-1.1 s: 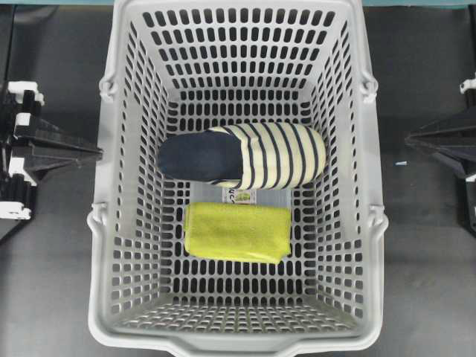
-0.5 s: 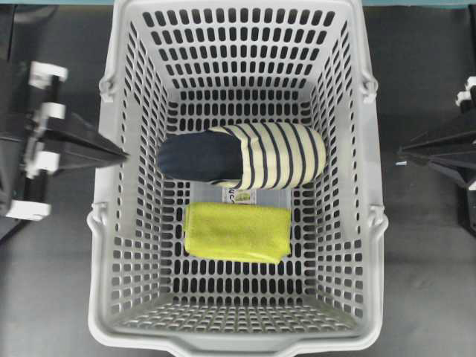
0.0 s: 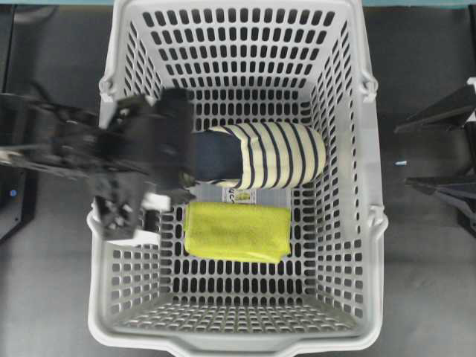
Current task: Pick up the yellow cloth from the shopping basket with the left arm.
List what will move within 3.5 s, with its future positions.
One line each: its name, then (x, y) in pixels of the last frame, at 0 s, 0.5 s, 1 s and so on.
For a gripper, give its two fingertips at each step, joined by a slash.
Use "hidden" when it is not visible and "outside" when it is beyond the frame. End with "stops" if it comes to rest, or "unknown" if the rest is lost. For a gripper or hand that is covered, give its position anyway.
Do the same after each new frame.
yellow cloth: (237, 232) (237, 232) (237, 232) (237, 230) (235, 219) (230, 191) (226, 184) (224, 187)
robot's left gripper: (214, 180)/(212, 201) (254, 194)/(249, 251) (257, 209)/(252, 260) (251, 226)/(250, 240) (271, 211)/(269, 228) (245, 173)/(243, 192) (243, 172)/(242, 191) (238, 175)/(237, 194)
robot's right gripper: (422, 184)/(412, 117) (429, 178)/(418, 111) stops

